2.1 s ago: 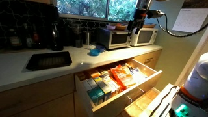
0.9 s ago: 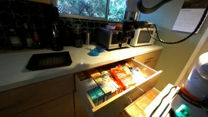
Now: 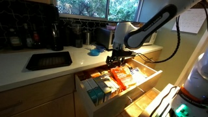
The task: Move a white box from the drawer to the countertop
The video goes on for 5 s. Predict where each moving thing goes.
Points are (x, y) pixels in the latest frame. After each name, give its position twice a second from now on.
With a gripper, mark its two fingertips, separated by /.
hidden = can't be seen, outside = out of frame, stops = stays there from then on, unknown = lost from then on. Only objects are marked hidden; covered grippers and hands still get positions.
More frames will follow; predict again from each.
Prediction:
white box: (113, 85) (113, 85) (113, 85) (113, 85) (113, 85) (113, 85) (113, 85) (113, 85) (113, 85) (113, 82) (113, 78)
gripper: (118, 67)/(109, 68) (118, 68)/(109, 69) (114, 69)/(105, 71) (110, 72)/(103, 74) (110, 75)/(105, 76) (109, 75)/(105, 76) (109, 76)/(105, 77) (109, 76)/(105, 77) (108, 76)/(105, 77) (108, 74)/(106, 74) (110, 69)/(107, 70)

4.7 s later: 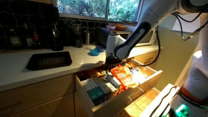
white box: (113, 81) (112, 77) (112, 71) (110, 63) (109, 55) (106, 51) (103, 48) (101, 49) (101, 49) (101, 50) (102, 51)
gripper: (109, 72)/(106, 73) (110, 67)/(107, 68) (112, 61)/(109, 61) (112, 53)/(109, 53) (111, 45)/(108, 45) (108, 36)/(105, 36) (105, 39)/(102, 39) (102, 39)/(100, 39) (103, 40)/(100, 39) (103, 41)/(100, 41) (105, 44)/(102, 44)

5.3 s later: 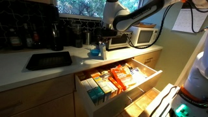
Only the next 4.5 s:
gripper: (105, 44)/(102, 44) (105, 44)/(102, 43) (108, 43)/(105, 43) (110, 44)/(106, 43) (114, 45)/(105, 44) (114, 45)/(106, 44) (115, 45)/(107, 43) (116, 44)/(107, 42) (115, 44)/(107, 42) (114, 47)/(105, 45)

